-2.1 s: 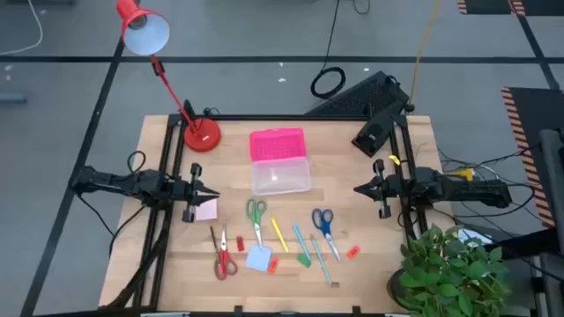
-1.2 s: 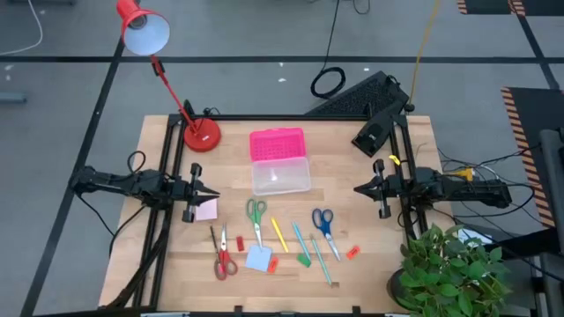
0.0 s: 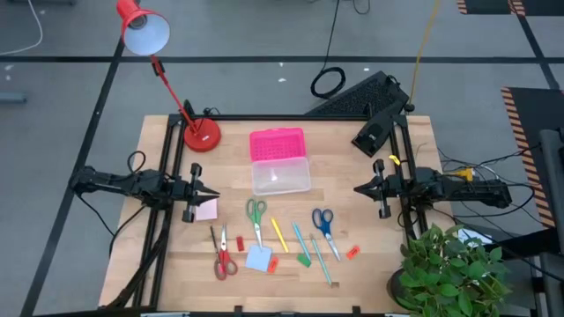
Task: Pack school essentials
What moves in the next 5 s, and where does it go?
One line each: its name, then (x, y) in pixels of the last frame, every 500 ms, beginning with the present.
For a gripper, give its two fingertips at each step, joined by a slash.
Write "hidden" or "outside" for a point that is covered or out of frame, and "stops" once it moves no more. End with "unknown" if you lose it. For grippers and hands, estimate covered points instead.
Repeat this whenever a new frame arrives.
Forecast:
robot's right gripper: (353, 191)/(353, 191) (353, 191)/(353, 191) (353, 191)/(353, 191) (353, 191)/(353, 191) (356, 188)/(356, 188) (355, 182)/(355, 182) (352, 175)/(352, 175) (352, 174)/(352, 174) (347, 174)/(347, 174) (344, 174)/(344, 174) (343, 171)/(343, 171)

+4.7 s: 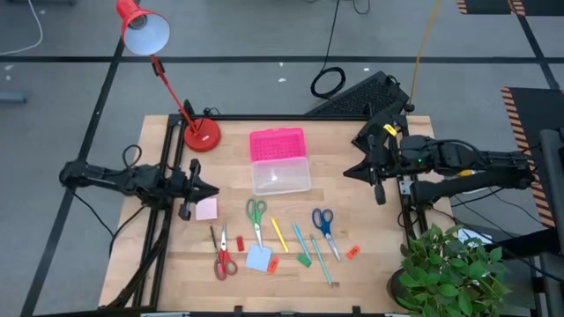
robot's left gripper: (221, 190)/(220, 192) (225, 180)/(225, 183) (228, 176)/(227, 178) (235, 187)/(234, 189) (245, 196)/(245, 198) stops
robot's right gripper: (344, 173)/(344, 173) (342, 172)/(342, 172) (332, 177)/(332, 177) (327, 195)/(327, 195) (326, 209)/(326, 208) stops

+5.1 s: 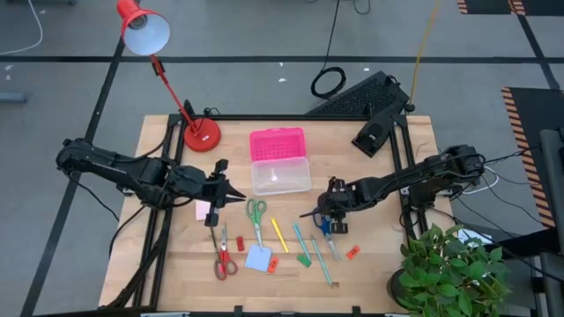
blue-handled scissors: (326, 231) (320, 210) (320, 197) (322, 187) (326, 186) (326, 185) (324, 184) (314, 180) (295, 174) (287, 172) (282, 169)
robot's left gripper: (246, 197)/(246, 199) (255, 197)/(255, 201) (281, 186)/(280, 200) (297, 186)/(298, 203) (311, 193)/(312, 209) (317, 185)/(321, 200) (318, 192)/(318, 193) (304, 185)/(304, 186) (279, 179)/(279, 179) (272, 174)/(272, 175) (269, 174)/(269, 174)
robot's right gripper: (326, 210)/(326, 209) (324, 192)/(325, 190) (326, 180)/(326, 178) (337, 172)/(339, 171) (340, 173)/(342, 172) (340, 173)/(341, 171) (340, 173)/(341, 171) (333, 179)/(345, 168) (318, 207)/(324, 190) stops

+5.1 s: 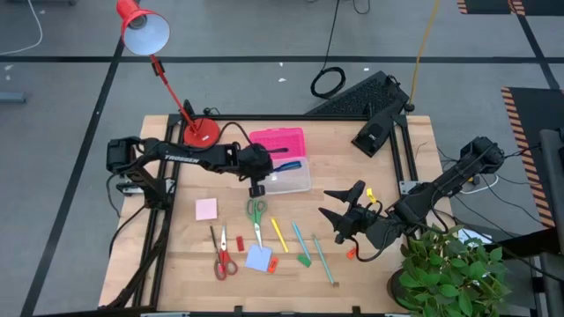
small dark red eraser: (240, 243) (240, 243) (240, 243) (240, 243) (240, 243) (240, 243) (240, 243) (240, 243) (240, 243) (238, 243) (228, 239)
robot's left gripper: (268, 174)/(268, 175) (270, 173)/(270, 173) (270, 172)/(271, 173) (273, 173)/(274, 175) (266, 175)/(266, 177) (255, 200)/(256, 205) (251, 204)/(254, 213) (244, 206)/(250, 211) (242, 206)/(248, 211) (243, 205)/(247, 207) (246, 205)/(247, 206)

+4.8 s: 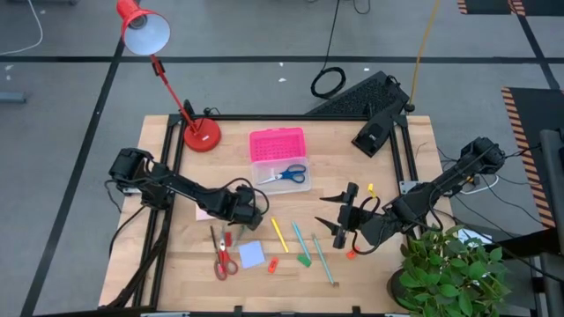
green-handled scissors: (247, 222) (247, 221) (255, 213) (262, 200) (265, 191) (271, 188) (275, 185) (275, 184) (274, 183) (273, 178) (279, 174)
robot's left gripper: (246, 206)/(246, 206) (249, 205)/(250, 206) (261, 202)/(262, 202) (272, 185)/(272, 186) (272, 178)/(272, 178) (276, 172)/(276, 174) (280, 173)/(280, 175) (280, 172)/(281, 174) (280, 171)/(283, 181) (272, 172)/(278, 189) (270, 173)/(276, 190)
robot's right gripper: (315, 216)/(320, 199) (315, 216)/(320, 199) (314, 213)/(320, 196) (293, 207)/(299, 195) (283, 203)/(289, 192) (283, 197)/(289, 187) (285, 191)/(291, 183) (287, 186)/(288, 184) (287, 185)/(288, 184) (288, 179)/(288, 178) (293, 175)/(294, 174)

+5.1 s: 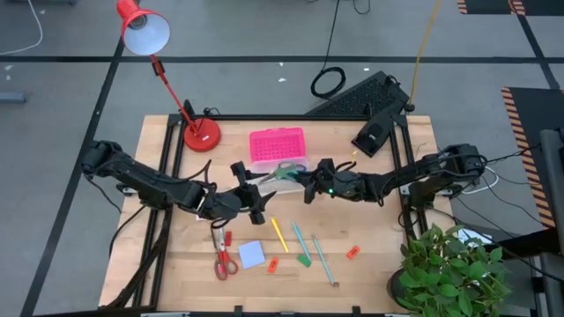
robot's left gripper: (270, 172)/(276, 190) (271, 172)/(278, 189) (271, 172)/(278, 189) (272, 174)/(278, 191) (273, 175)/(278, 192) (271, 177)/(276, 194) (261, 199)/(264, 217) (237, 234)/(236, 253) (214, 246)/(210, 264) (220, 250)/(212, 265) (220, 276)/(216, 281)
robot's right gripper: (294, 173)/(295, 172) (291, 173)/(292, 172) (291, 173)/(292, 172) (293, 174)/(297, 171) (294, 175)/(300, 170) (296, 175)/(301, 169) (310, 181)/(313, 173) (315, 183)/(319, 175) stops

